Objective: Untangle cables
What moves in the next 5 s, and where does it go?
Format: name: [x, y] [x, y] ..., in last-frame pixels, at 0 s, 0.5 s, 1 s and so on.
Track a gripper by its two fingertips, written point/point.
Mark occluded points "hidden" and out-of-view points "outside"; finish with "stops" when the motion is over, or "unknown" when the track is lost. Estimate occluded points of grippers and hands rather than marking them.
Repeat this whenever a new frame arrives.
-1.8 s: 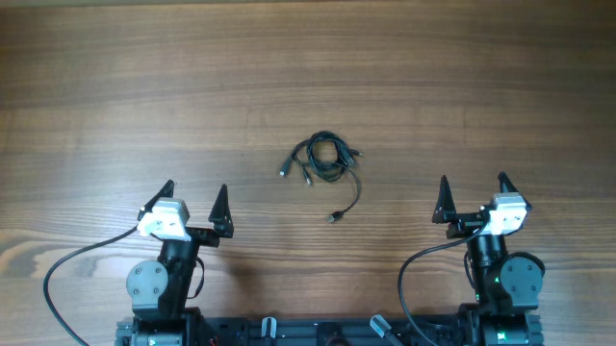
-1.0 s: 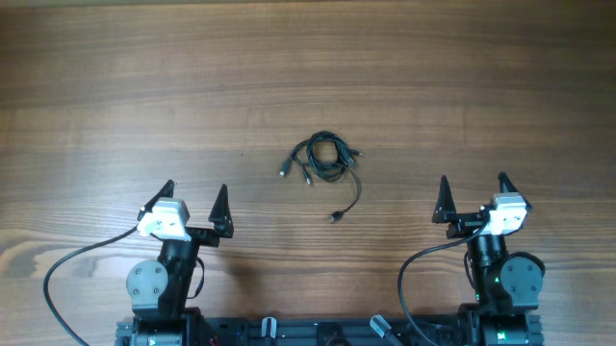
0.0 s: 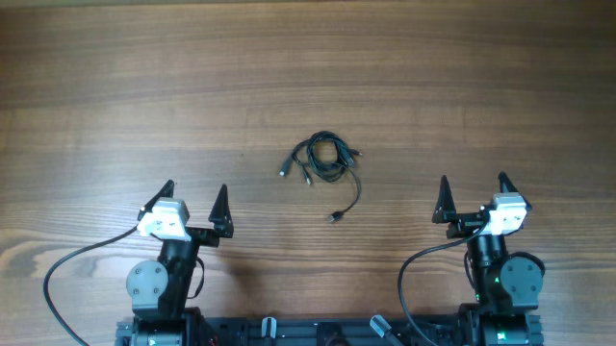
thick black cable: [322, 157] [322, 157] [322, 157] [334, 155] [345, 153] [356, 152] [365, 161] [367, 159] [367, 151] [370, 147] [379, 158]
thin black cable: [327, 159] [327, 159] [327, 159] [338, 157] [348, 156] [359, 155] [366, 165] [370, 161] [367, 148] [369, 142] [380, 162]
black cable with silver USB plug: [333, 169] [333, 169] [333, 169] [341, 168] [350, 166] [358, 164] [366, 176] [369, 175] [364, 166] [365, 165] [383, 188]
robot's left gripper: [173, 182]/[223, 186] [174, 183]/[223, 187] [170, 175]/[218, 168] [212, 96]/[256, 93] [312, 153]/[330, 156] [341, 146]/[341, 146] [352, 156]/[352, 156] [342, 157]/[342, 157] [300, 123]/[300, 123] [362, 146]/[362, 146] [359, 153]/[367, 155]
robot's right gripper: [444, 177]/[499, 174] [442, 178]/[493, 178] [427, 166]/[473, 169] [422, 149]/[466, 156] [422, 146]/[465, 156] [406, 149]/[435, 150] [377, 158]/[392, 155] [410, 163]/[411, 164] [392, 161]/[410, 168] [375, 145]/[387, 149] [375, 140]/[376, 140]

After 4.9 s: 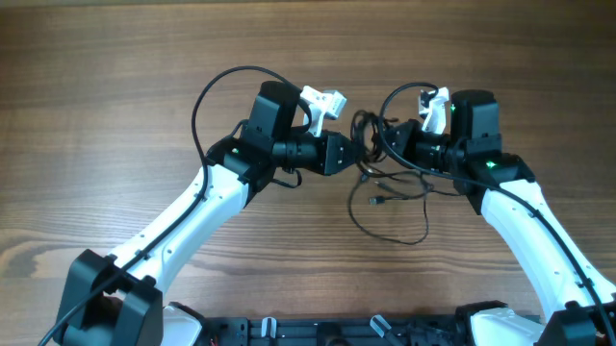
thick black cable: [380, 157] [374, 161] [378, 171] [380, 178] [368, 178] [363, 177] [359, 176] [357, 176] [356, 176] [355, 175] [349, 172]
thin black cable: [381, 161] [375, 164] [372, 178] [369, 193] [366, 196] [361, 193] [357, 190] [352, 190] [346, 190] [340, 189] [335, 183]
black cable with silver USB plug: [384, 187] [380, 192] [363, 205] [348, 217] [348, 219] [347, 218] [346, 216] [341, 215] [335, 214] [327, 212] [315, 205]
robot's left gripper: [363, 154]/[365, 154] [335, 130]/[353, 133] [338, 140]/[338, 140] [312, 132]/[334, 132] [354, 151]/[366, 155] [323, 141]/[342, 143] [324, 140]/[324, 140] [279, 129]/[290, 129] [334, 163]/[350, 167] [299, 141]/[299, 141] [307, 148]/[333, 151]
robot's right gripper: [375, 138]/[376, 138] [373, 144]/[373, 144] [378, 169]/[378, 169] [381, 158]/[381, 158] [364, 156]/[364, 156] [359, 157]/[359, 157] [372, 160]/[373, 161] [382, 149]/[382, 149] [354, 148]/[354, 148] [385, 170]/[385, 170] [353, 135]/[353, 135]

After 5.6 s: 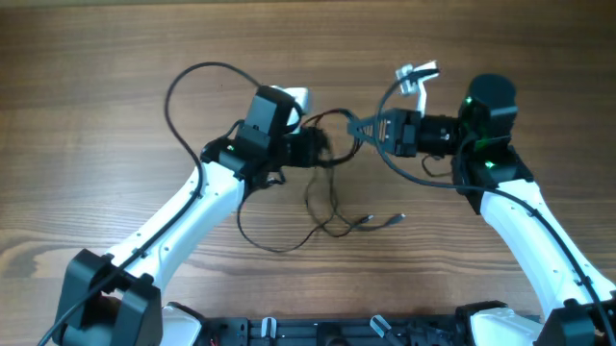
thick black cable: [342, 168] [379, 160] [378, 167] [360, 164] [347, 156] [335, 119] [403, 129] [493, 152] [520, 154] [515, 149] [515, 149]
thin black cable: [329, 175] [329, 159] [332, 161] [326, 161] [325, 161] [331, 150] [336, 154] [341, 163] [343, 166] stops
black cable with silver USB plug: [300, 197] [286, 154] [295, 154] [291, 155] [291, 156] [295, 157] [296, 161] [296, 165] stops
robot's left gripper: [306, 140]/[326, 142] [212, 142]/[230, 135] [295, 155]/[321, 155] [238, 154]/[263, 145] [249, 153]/[277, 142] [290, 117]/[317, 111] [305, 160]/[329, 158] [255, 152]/[268, 148] [243, 152]/[266, 144] [199, 164]/[228, 145] [198, 170]/[228, 149]
robot's right gripper: [350, 127]/[350, 127] [411, 140]/[411, 140] [435, 160]/[449, 169] [326, 173]/[338, 172] [290, 141]/[290, 141] [313, 63]/[314, 63] outside [590, 60]/[590, 60] [446, 92]/[491, 100] [313, 185]/[331, 180] [305, 174]/[319, 174]

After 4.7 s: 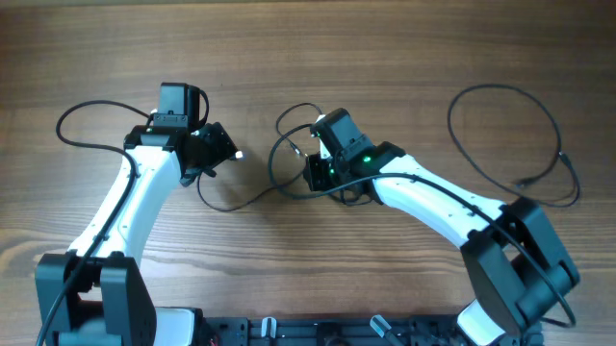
thin black cable: [343, 169] [343, 168] [343, 168] [343, 168] [320, 115] [321, 100] [406, 93] [435, 67] [421, 47] [499, 96] [542, 101]
black cable with silver USB plug: [292, 167] [292, 167] [292, 167] [292, 167] [269, 161] [274, 152] [303, 152] [354, 155] [351, 154] stops
robot's left gripper: [198, 167]/[228, 147] [197, 170]/[229, 149] [197, 171]/[230, 149] [198, 171]/[230, 150] [248, 144]/[279, 129] [295, 135]/[325, 137] [228, 143]/[231, 143] [263, 136]/[299, 130] [272, 142]/[310, 141] [271, 145]/[309, 144] [271, 148]/[308, 146]
robot's right gripper: [305, 173]/[319, 171] [312, 162]/[329, 162] [317, 167]/[329, 168] [326, 171]/[326, 171] [303, 77]/[303, 77] [276, 79]/[277, 78] outside [430, 28]/[430, 28] outside outside [537, 70]/[538, 70]

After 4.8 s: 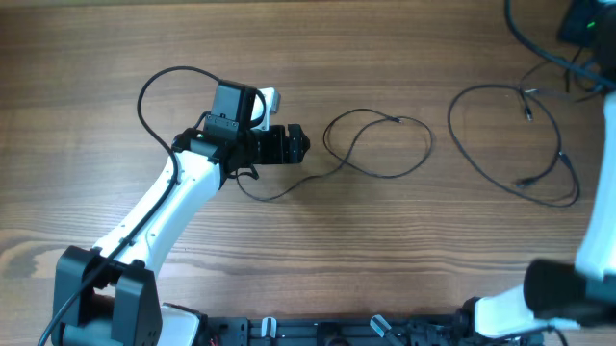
thin black cable: [556, 82] [520, 130] [507, 154] [511, 150] stops
black cable with silver USB plug: [347, 156] [347, 156] [345, 157] [329, 173] [307, 187] [299, 191] [295, 189] [416, 137] [537, 99] [533, 152] [537, 156]
robot's left gripper: [271, 145]/[309, 144] [268, 151]/[305, 149] [222, 154]/[259, 144] [181, 172]/[214, 145] [180, 173]/[214, 145] [154, 182]/[188, 150] [133, 194]/[159, 154] [147, 186]/[173, 148] [205, 169]/[243, 146] [214, 113]/[257, 102] [181, 187]/[230, 173]
robot's right gripper: [596, 8]/[597, 8] [513, 83]/[563, 101] [409, 109]/[453, 114] [331, 173]/[344, 167] [283, 190]/[285, 188] [259, 193]/[276, 179] [250, 191]/[265, 180] [321, 52]/[322, 52] [565, 60]/[569, 61] [420, 68]/[462, 67] [400, 121]/[449, 115]

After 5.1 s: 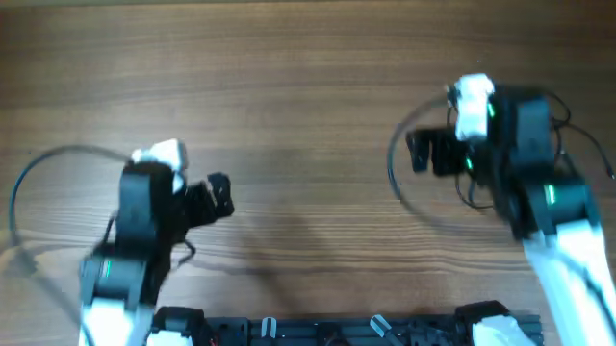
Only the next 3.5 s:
robot's left gripper: [178, 191]/[227, 180] [167, 225]/[218, 215] [168, 229]/[218, 219] [168, 229]/[218, 219] [168, 229]/[218, 219] [161, 174]/[210, 175] [175, 183]/[225, 186] [175, 183]/[225, 186]
robot's right gripper: [409, 136]/[460, 128] [427, 189]/[481, 178] [457, 165]/[522, 153] [431, 181]/[484, 172] stops

